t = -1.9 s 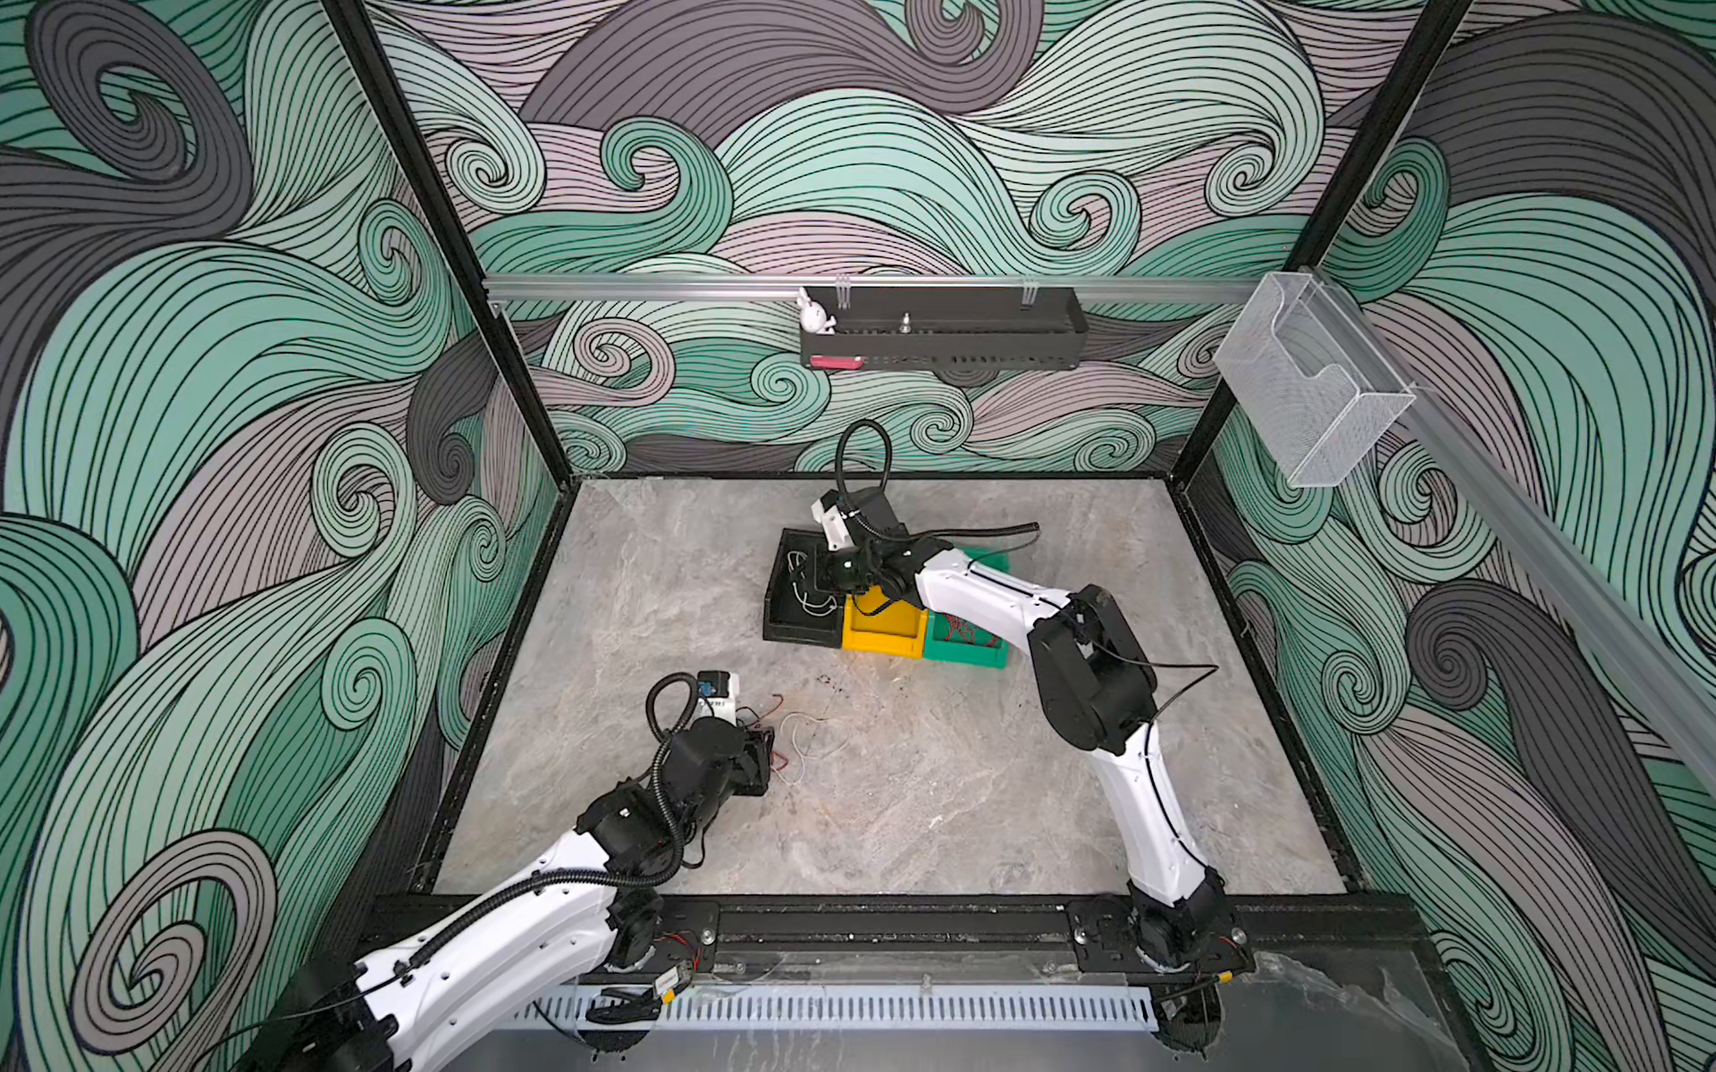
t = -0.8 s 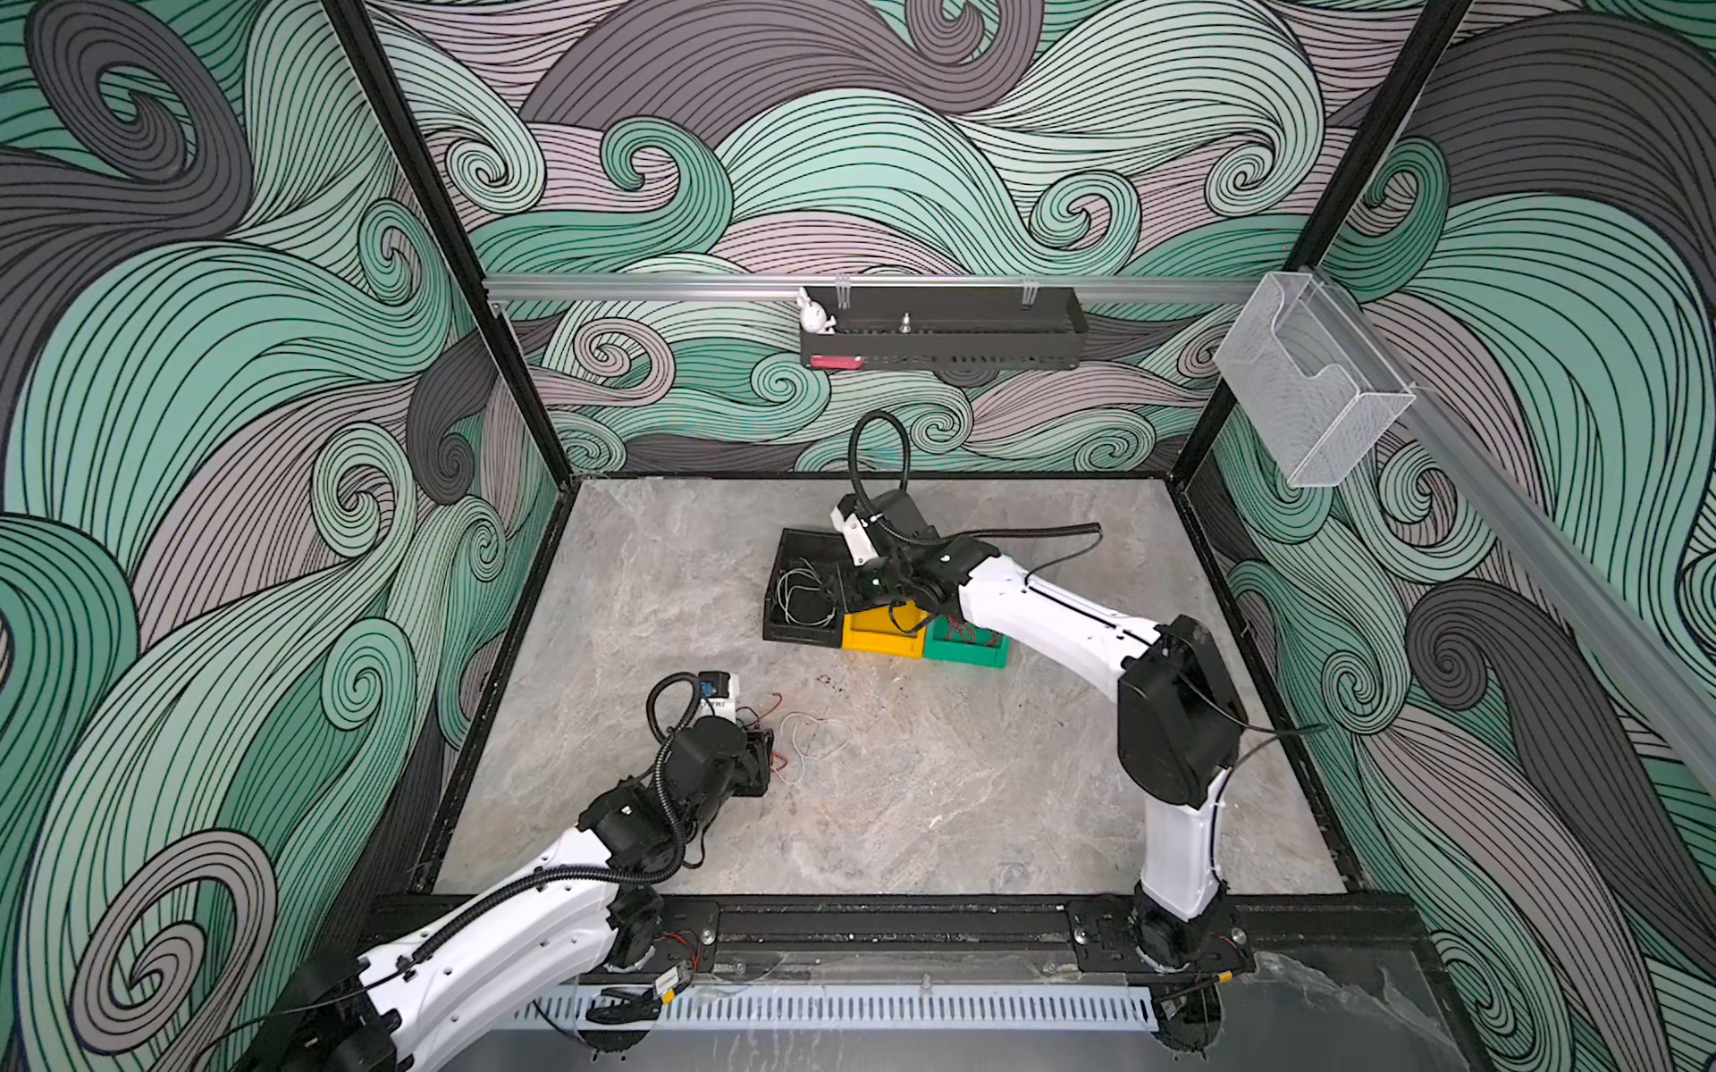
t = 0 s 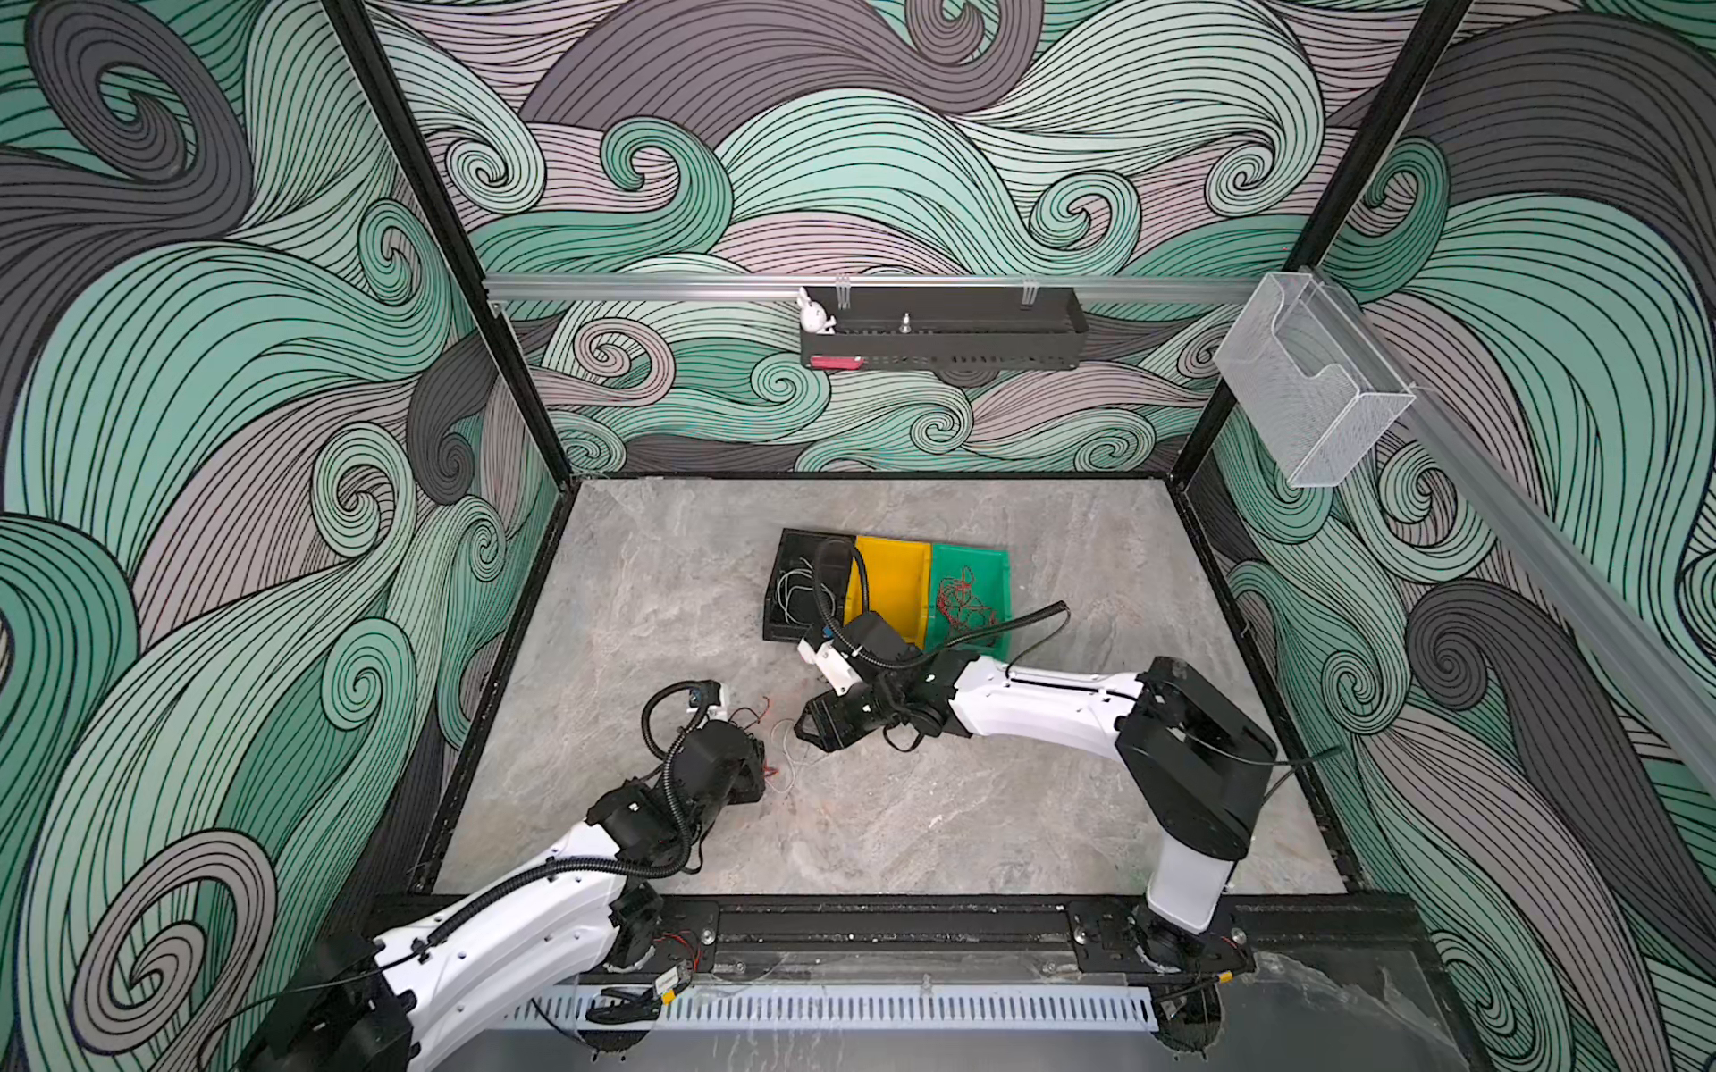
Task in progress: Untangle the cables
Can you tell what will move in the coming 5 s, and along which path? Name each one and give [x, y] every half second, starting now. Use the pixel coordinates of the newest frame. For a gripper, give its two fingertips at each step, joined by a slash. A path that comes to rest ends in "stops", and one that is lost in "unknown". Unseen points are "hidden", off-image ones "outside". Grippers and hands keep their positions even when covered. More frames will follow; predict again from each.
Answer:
white cable: [799, 732] [799, 732] [801, 736] [854, 720] [919, 698] [962, 678] [918, 663] [875, 649] [849, 628] [827, 605] [810, 588]
right gripper: [796, 726]/[823, 750] [783, 734]/[807, 753] [801, 732]/[811, 742] [866, 712]/[873, 721] [944, 687]/[948, 697] [996, 662]/[999, 673] [950, 636]/[953, 647] [905, 611]/[907, 622] [870, 591]/[874, 601] [838, 572]/[844, 581] [811, 560]/[821, 570]

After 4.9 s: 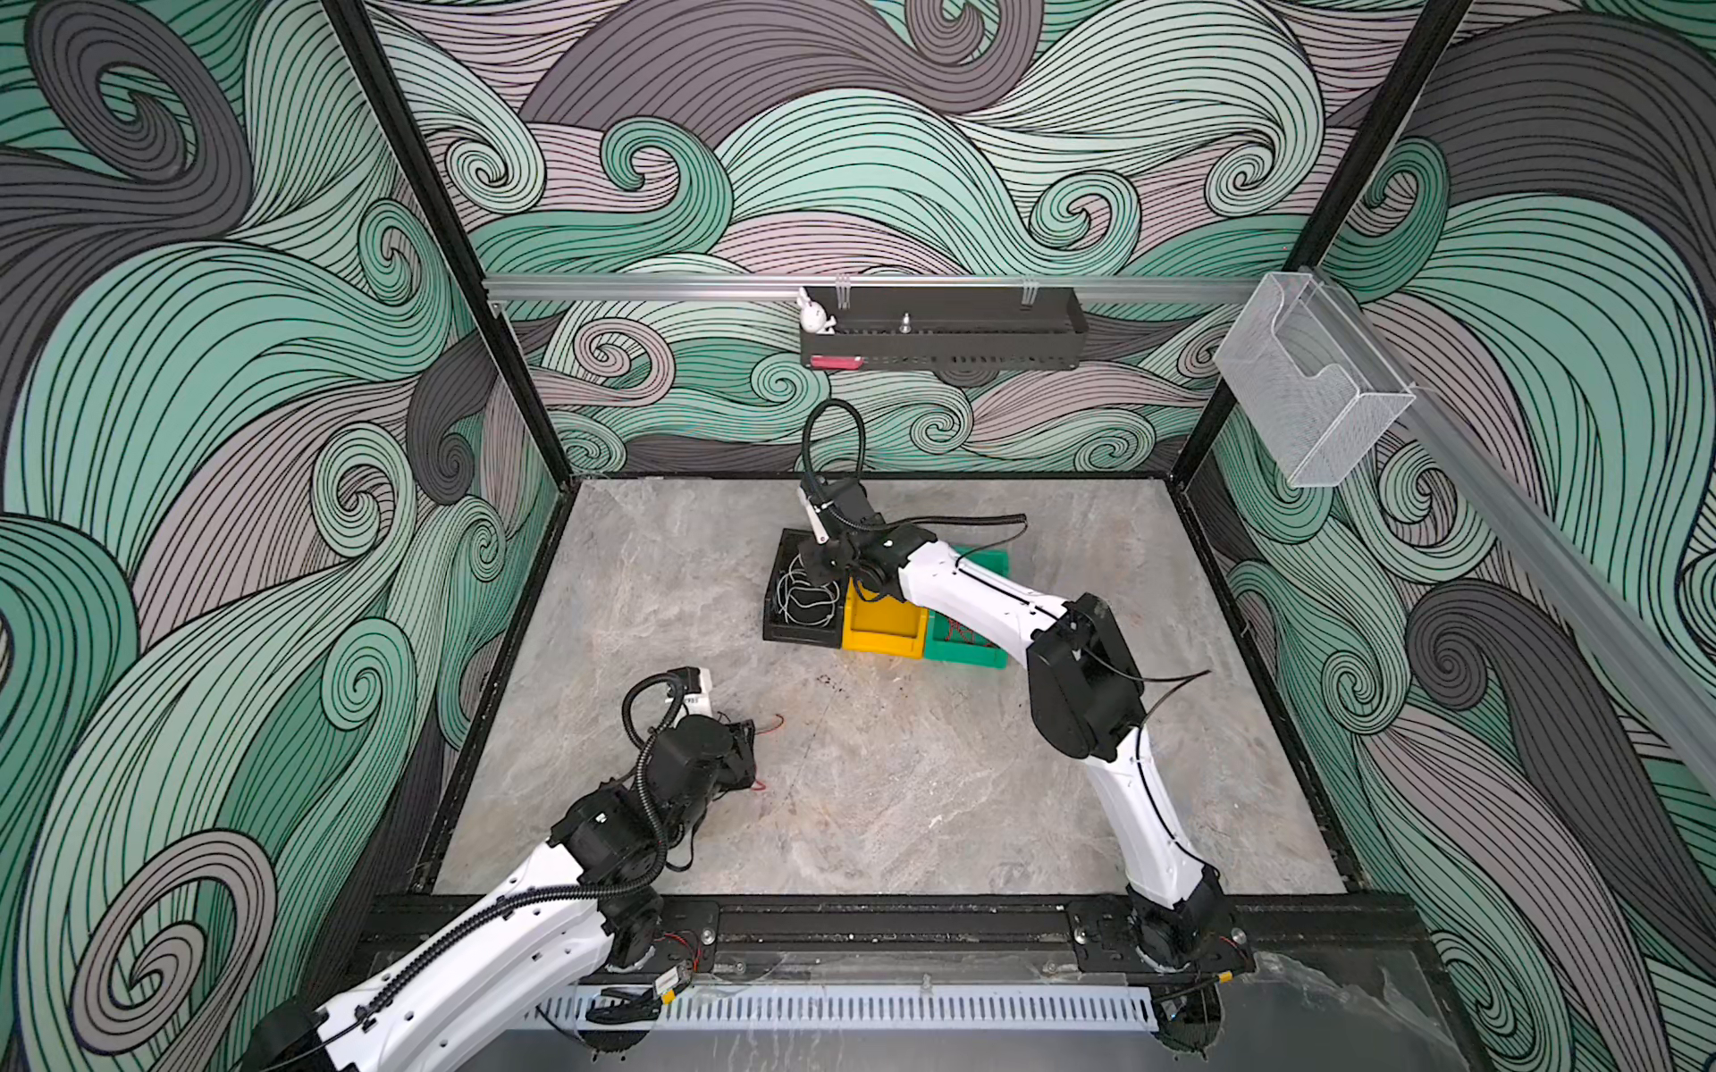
red cable: [751, 753] [751, 753] [751, 753] [757, 752] [787, 744] [817, 736] [825, 743] stops
left gripper: [748, 734]/[748, 780] [748, 734]/[748, 780] [746, 740]/[749, 781] [756, 748]/[757, 782] [785, 736]/[787, 767] [816, 724]/[817, 753] [832, 717]/[830, 744] [804, 726]/[803, 745] [803, 724]/[804, 739] [810, 719]/[812, 731] [817, 716]/[819, 727]
right gripper: [812, 557]/[820, 565] [808, 569]/[825, 588] [827, 571]/[847, 599] [866, 607]/[891, 638] [881, 665]/[909, 695] [885, 721]/[914, 750] [867, 755]/[899, 783] [846, 772]/[878, 796] stops

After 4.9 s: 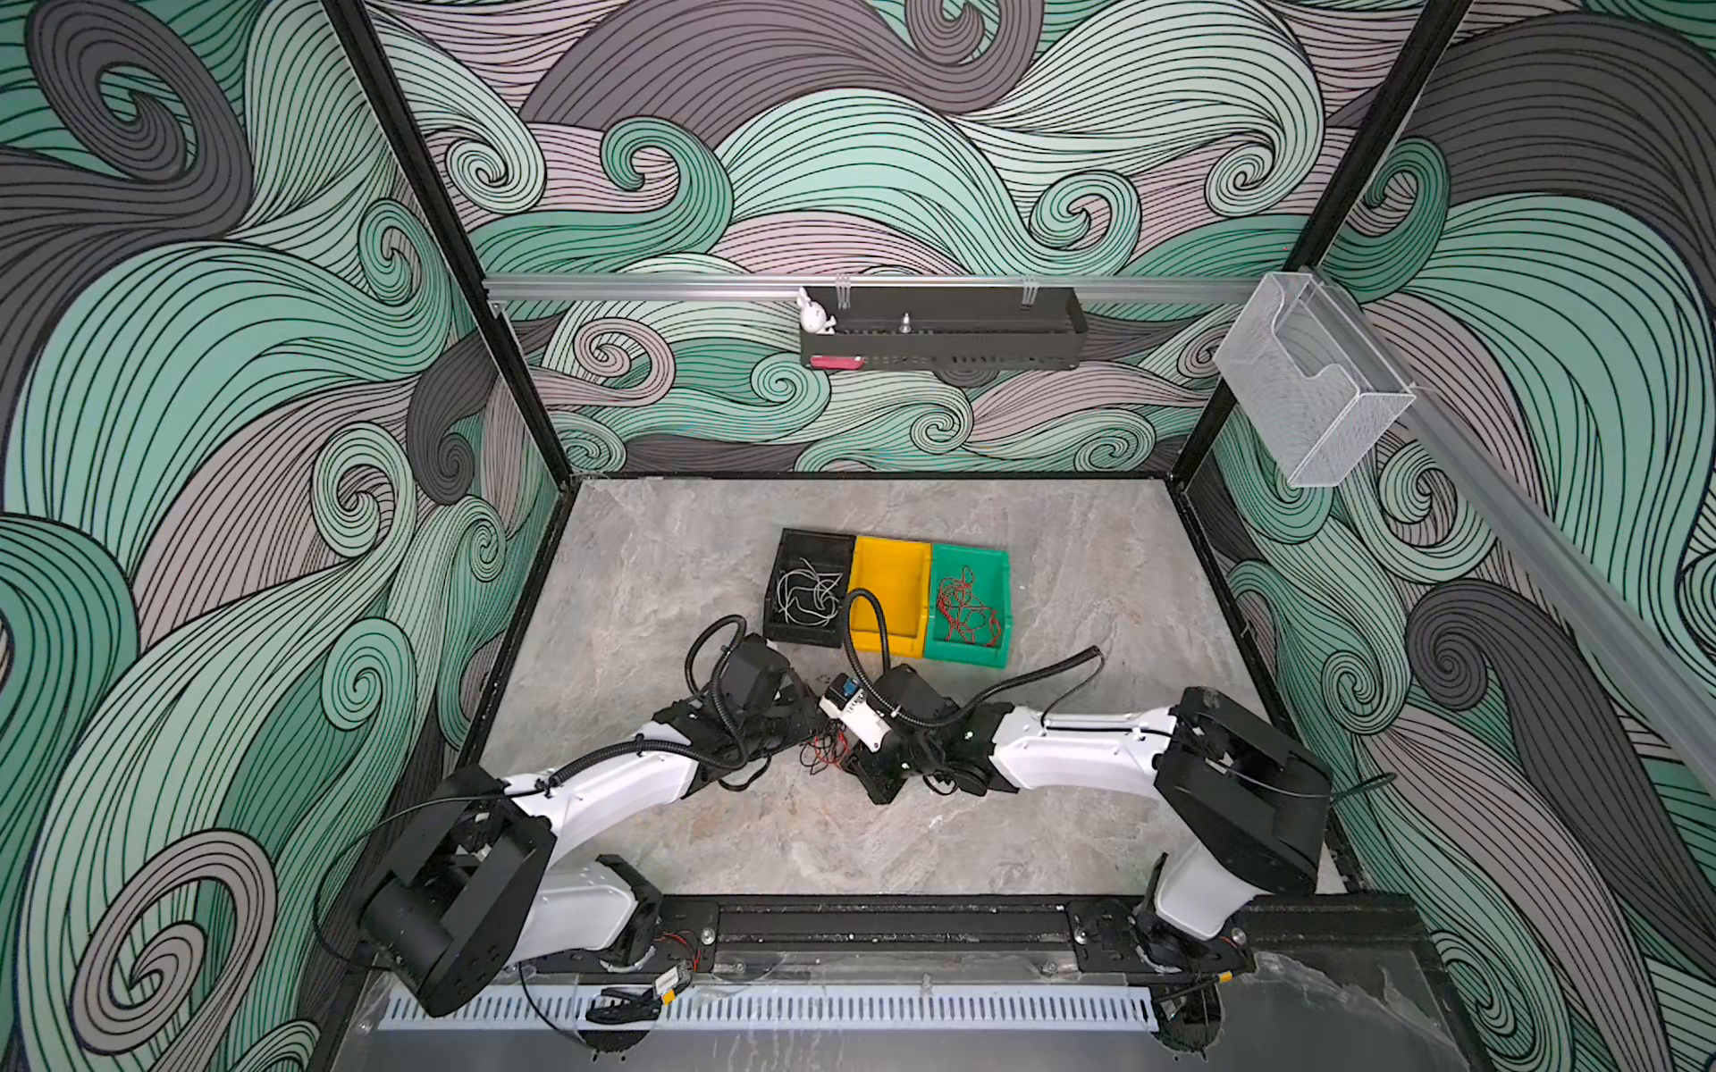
red cable: [828, 745] [828, 747] [825, 748] [820, 757] [817, 771] [810, 789] [804, 794] [819, 775] [834, 741] [856, 720] [890, 724]
black cable: [820, 745] [818, 747] [814, 748] [812, 757] [811, 770] [806, 786] [800, 791] [803, 776] [820, 747] [825, 735] [802, 756]
left gripper: [818, 716]/[820, 726] [812, 720]/[814, 730] [795, 723]/[798, 733] [774, 731]/[775, 743] [777, 733]/[773, 754] [794, 736]/[785, 765] [791, 750]/[786, 766] [760, 744]/[760, 755] [731, 741]/[731, 752] [715, 742]/[715, 752] [713, 740]/[713, 750]
right gripper: [845, 764]/[874, 796] [845, 766]/[870, 796] [850, 770]/[867, 791] [854, 774]/[868, 788] [854, 786]/[871, 806] [849, 801]/[873, 828] [845, 804]/[870, 829] [857, 797]/[872, 814] [897, 759]/[907, 773] [927, 734]/[935, 747] [925, 748]/[933, 758]

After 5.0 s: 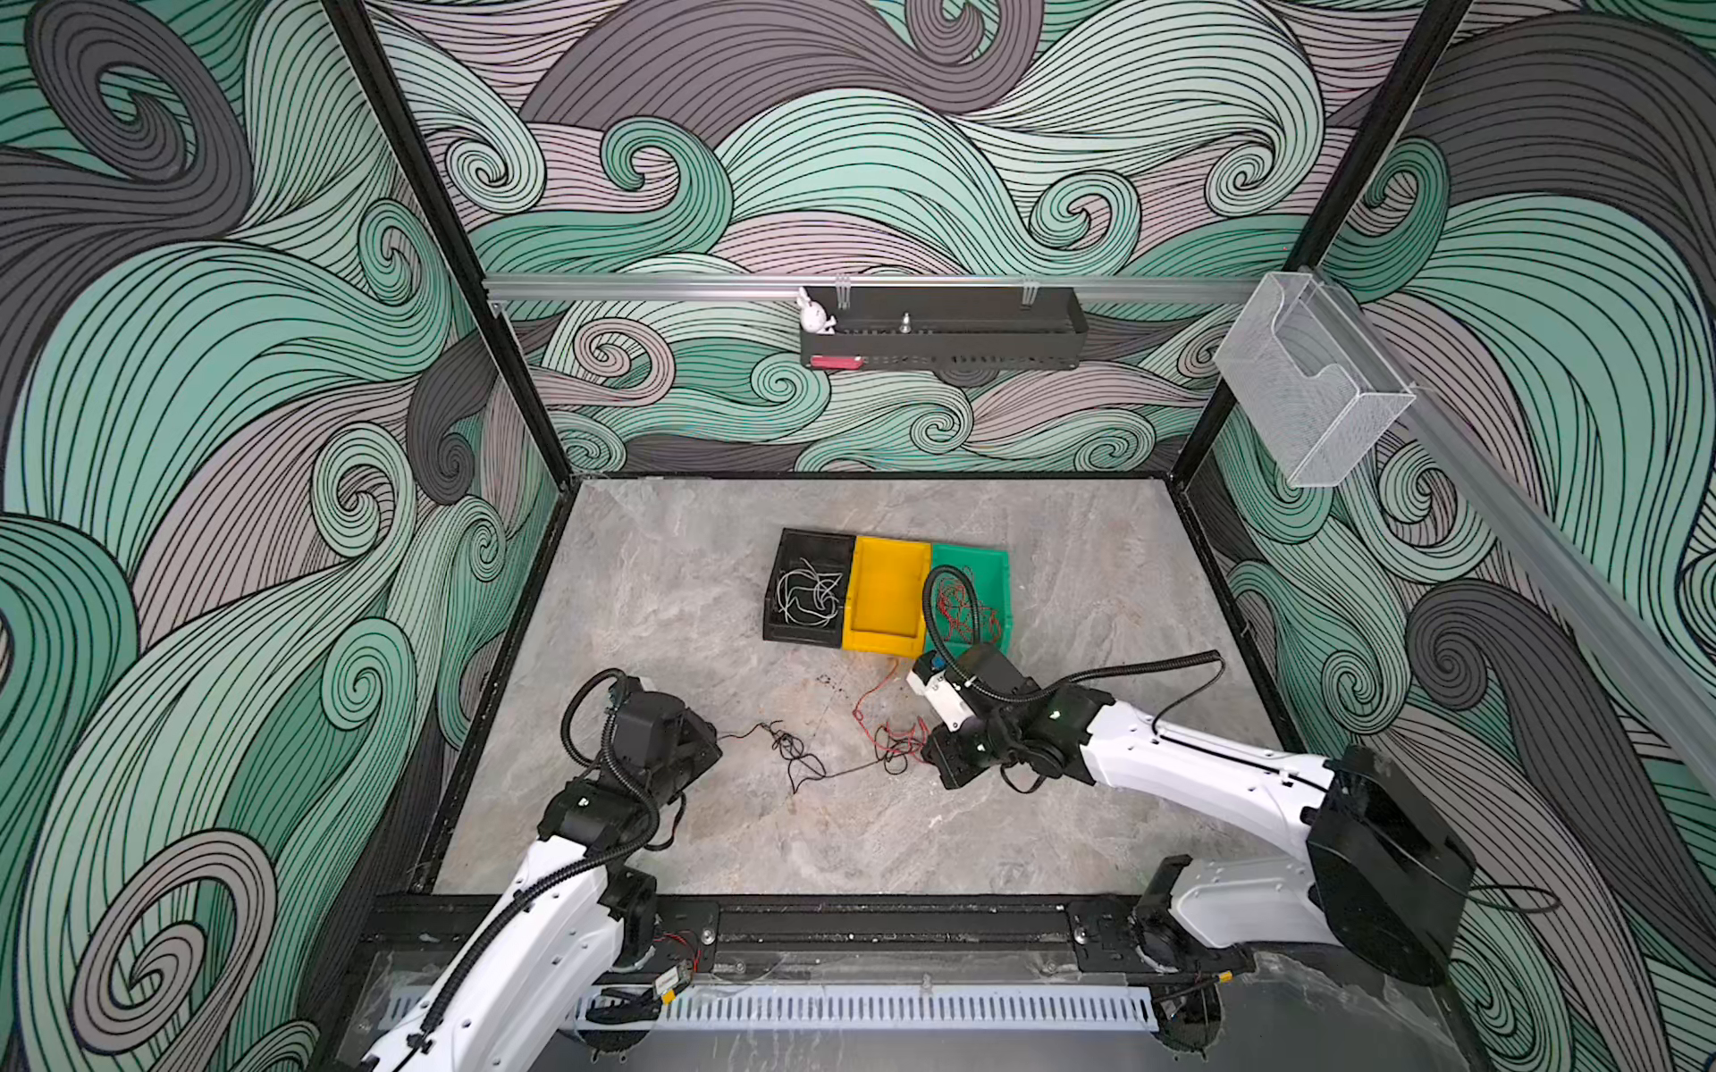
red cable: [890, 724] [870, 728] [850, 732] [851, 728] [852, 725] [854, 720] [863, 718] [878, 724] [894, 733] [902, 739] [883, 734]
black cable: [802, 756] [821, 758] [839, 761] [838, 761] [837, 761] [838, 760] [831, 749] [817, 740] [803, 737] [790, 735] [787, 736]
left gripper: [713, 740]/[713, 750] [773, 738]/[763, 765] [834, 737]/[812, 780] [841, 747]/[819, 785] [847, 757]/[826, 791] [852, 764]/[833, 790] [828, 758]/[820, 775] [798, 750]/[796, 764] [775, 746]/[774, 759] stops
right gripper: [925, 748]/[933, 758] [904, 749]/[912, 760] [882, 750]/[890, 761] [879, 748]/[887, 759] [875, 746]/[884, 757] [872, 745]/[881, 756] [886, 743]/[894, 754] [908, 746]/[916, 756] [928, 751]/[936, 762] [941, 759]/[950, 770] [929, 773]/[940, 784]

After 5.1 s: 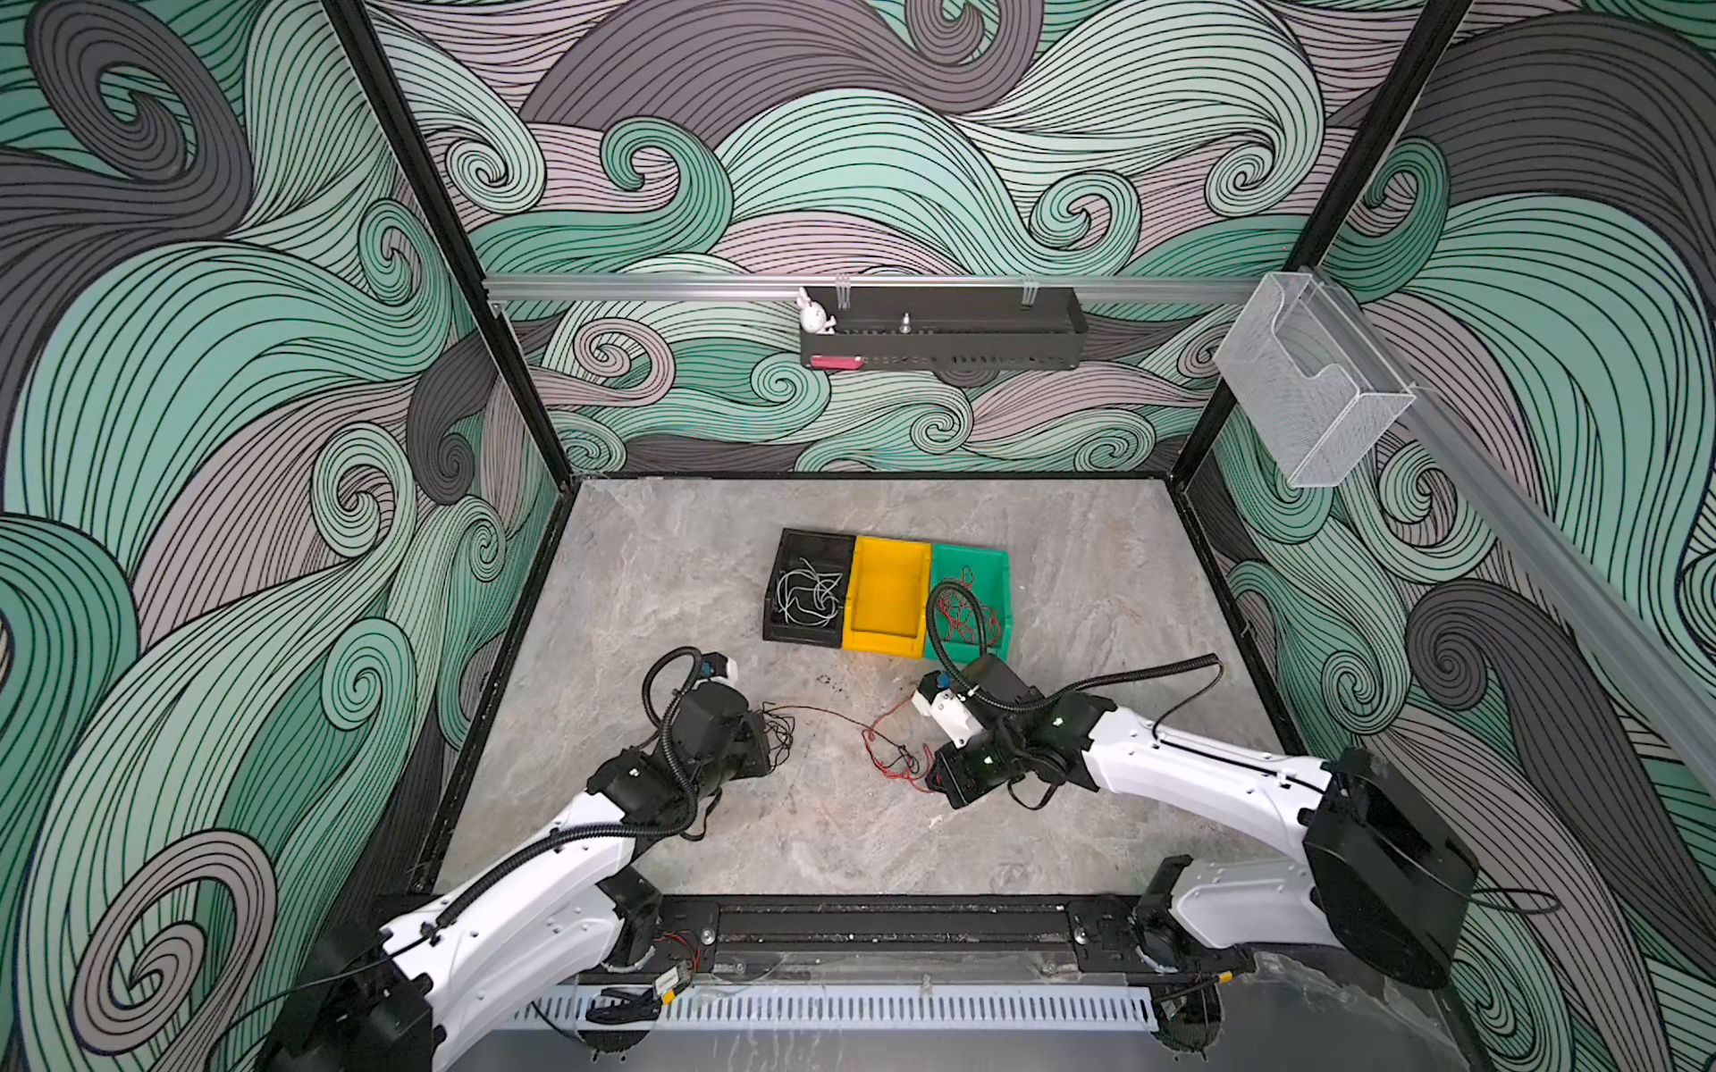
red cable: [882, 734] [907, 719] [937, 708] [974, 701] [946, 704] [930, 689] [911, 700] [888, 724] [876, 722] [867, 721] [860, 719]
left gripper: [764, 742]/[764, 756] [736, 744]/[736, 756] [719, 745]/[719, 756] [719, 745]/[719, 756] [750, 735]/[748, 758] [781, 720]/[772, 756] [819, 717]/[804, 753] [861, 718]/[839, 750] [851, 712]/[838, 732] [844, 708]/[835, 721] [836, 707]/[829, 720]
right gripper: [928, 775]/[938, 785] [965, 751]/[972, 762] [993, 733]/[998, 744] [1007, 723]/[1012, 734] [977, 727]/[982, 736] [966, 715]/[973, 725] [953, 724]/[961, 735] [936, 742]/[944, 753] [922, 739]/[940, 760] [909, 735]/[935, 764] [902, 735]/[933, 768]

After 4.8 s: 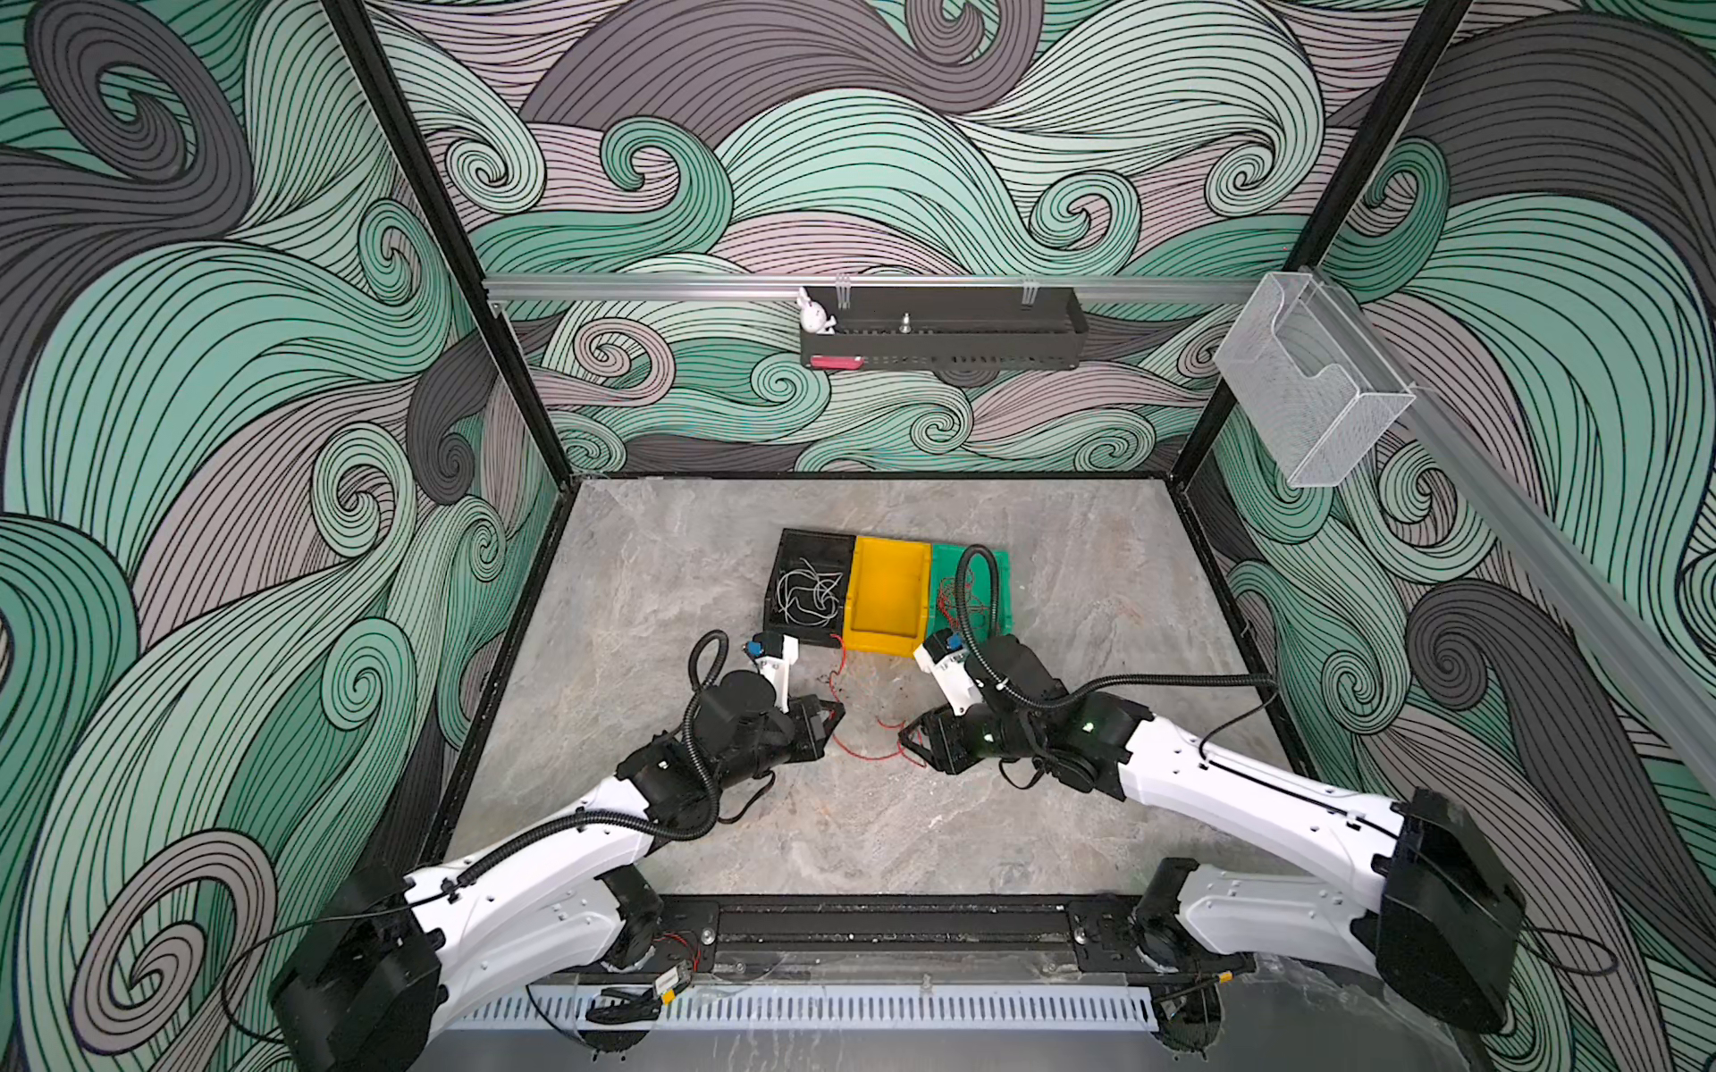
red cable: [863, 721] [855, 716] [845, 703] [842, 697] [843, 694] [845, 691] [842, 696] [888, 658] [944, 614] [978, 616] [974, 616]
left gripper: [842, 708]/[834, 721] [827, 706]/[821, 719] [814, 700]/[809, 713] [815, 697]/[807, 710] [808, 693]/[801, 708] [798, 689]/[793, 705] [791, 691]/[789, 707] [810, 688]/[798, 719] [830, 684]/[809, 733] [815, 700]/[799, 745] [808, 702]/[792, 748]
right gripper: [901, 732]/[930, 764] [904, 741]/[937, 773] [900, 743]/[938, 778] [891, 729]/[931, 764] [911, 721]/[938, 748] [936, 716]/[947, 732] [925, 724]/[938, 740] [950, 692]/[961, 705] [984, 650]/[992, 661] [1020, 637]/[1028, 645] [994, 620]/[1005, 628]

